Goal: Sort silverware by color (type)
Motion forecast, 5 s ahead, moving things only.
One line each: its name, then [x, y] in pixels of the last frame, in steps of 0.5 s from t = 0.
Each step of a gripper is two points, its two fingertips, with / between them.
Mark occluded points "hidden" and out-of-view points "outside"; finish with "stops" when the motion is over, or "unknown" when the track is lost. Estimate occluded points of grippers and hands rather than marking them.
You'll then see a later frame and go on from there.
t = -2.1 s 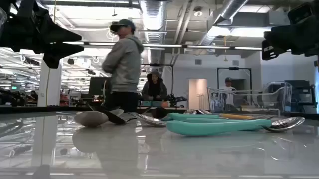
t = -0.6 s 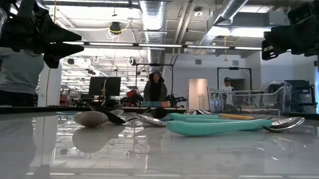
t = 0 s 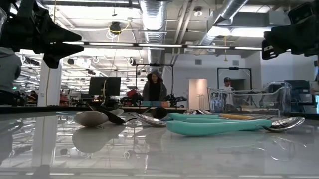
robot's left gripper: [84, 49]/[82, 41] [84, 50]/[83, 42] [84, 48]/[83, 39] [84, 47]/[83, 38] [84, 45]/[83, 35] [84, 44]/[84, 34] [83, 29]/[82, 16] [83, 17]/outside [88, 13]/outside [89, 14]/outside [89, 17]/[89, 2]
robot's right gripper: [272, 32]/[262, 37] [272, 27]/[263, 32] [273, 16]/[264, 22] [275, 8]/[265, 15] [266, 5]/[259, 12] [258, 17]/[252, 24] outside/[246, 11] [226, 2]/[225, 12] [206, 15]/[206, 22] [208, 25]/[212, 32] [207, 53]/[212, 56]

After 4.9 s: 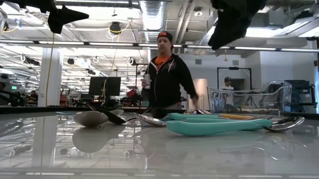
robot's left gripper: [89, 17]/[89, 1] [88, 19]/[89, 4] [89, 22]/[90, 5] [91, 23]/[91, 6] stops
robot's right gripper: [208, 47]/[212, 51] [209, 77]/[217, 77] [218, 103]/[228, 99] [223, 104]/[230, 99] [222, 105]/[231, 99] [217, 105]/[227, 99] [212, 109]/[223, 105] [213, 118]/[225, 113] [216, 122]/[229, 118] [220, 124]/[232, 121] [224, 124]/[230, 123]

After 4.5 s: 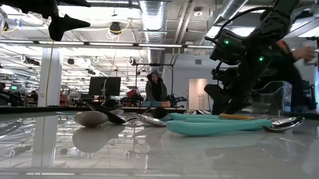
yellow-handled spoon: [227, 115] [226, 115] [226, 115] [225, 93] [224, 71] [245, 65] [248, 76] [247, 84] [250, 92] [252, 96] [253, 101]
robot's right gripper: [220, 124]/[232, 121] [224, 124]/[230, 123] [220, 120]/[224, 120] [212, 112]/[216, 111] [214, 75]/[217, 75] [239, 67]/[242, 67] [240, 79]/[243, 78] [241, 86]/[243, 86] [243, 92]/[246, 93] [245, 96]/[248, 96] [245, 102]/[249, 102]

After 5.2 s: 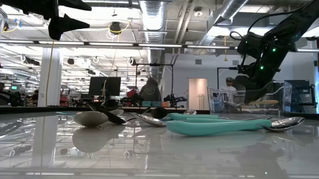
yellow-handled spoon: [253, 102] [254, 106] [256, 110] [257, 113] stops
teal-handled spoon: [83, 112] [83, 112] [83, 112] [83, 112] [83, 112] [83, 112] [83, 112] [83, 112] [83, 112] [84, 112] [100, 101]
yellow-handled spoon: [104, 114] [104, 114] [104, 114] [104, 114] [104, 114] [104, 114] [104, 114] [104, 114] [104, 114] [100, 114] [95, 114]
robot's left gripper: [89, 26]/[92, 12] [89, 26]/[92, 12] [89, 28]/[91, 14] [98, 47]/[101, 37] [101, 68]/[102, 65] [100, 88]/[100, 90] [99, 104]/[97, 109] [100, 108]/[98, 113] [98, 111]/[96, 114] [96, 119]/[96, 119] [109, 102]/[109, 102]
robot's right gripper: [245, 104]/[248, 104] [245, 105]/[250, 105] [234, 88]/[240, 89] [223, 53]/[225, 57] [222, 45]/[223, 50] stops

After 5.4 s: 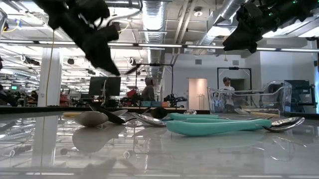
teal-handled spoon: [115, 73] hidden hidden hidden hidden hidden hidden hidden hidden hidden [67, 2]
robot's left gripper: [120, 73]/[120, 73] [113, 17]/[113, 17] outside outside outside outside outside outside outside outside outside
robot's right gripper: [222, 44]/[223, 50] [222, 44]/[223, 50] [222, 44]/[223, 50] [222, 44]/[223, 50] [222, 44]/[223, 50] [222, 45]/[224, 50] [222, 45]/[224, 50] [217, 36]/[219, 42] [182, 2]/[181, 13] outside outside

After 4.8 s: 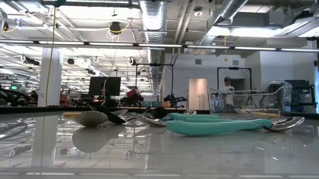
teal-handled spoon: [60, 1] [77, 3] [85, 2] [86, 2] [88, 2] [92, 3] [110, 7] [128, 10] [136, 18] [107, 12] [30, 7]

